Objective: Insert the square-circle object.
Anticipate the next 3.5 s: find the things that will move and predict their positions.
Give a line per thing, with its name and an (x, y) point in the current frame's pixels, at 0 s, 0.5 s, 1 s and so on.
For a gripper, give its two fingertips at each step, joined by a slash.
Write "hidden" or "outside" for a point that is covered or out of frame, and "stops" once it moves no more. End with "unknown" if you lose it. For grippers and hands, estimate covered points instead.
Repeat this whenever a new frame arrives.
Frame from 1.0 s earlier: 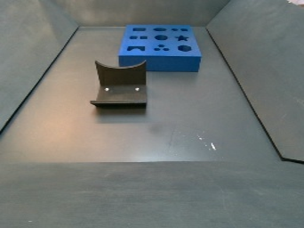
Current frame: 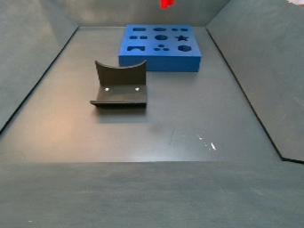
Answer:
red square-circle peg: (167, 1) (176, 3) (177, 10) (179, 13) (181, 15) (180, 21) (180, 25) (181, 27)
robot gripper: outside outside (179, 5)/(176, 3) (180, 8)/(179, 7) (182, 12)/(181, 10) (180, 19)/(180, 17) (181, 24)/(180, 22) (181, 26)/(181, 23)

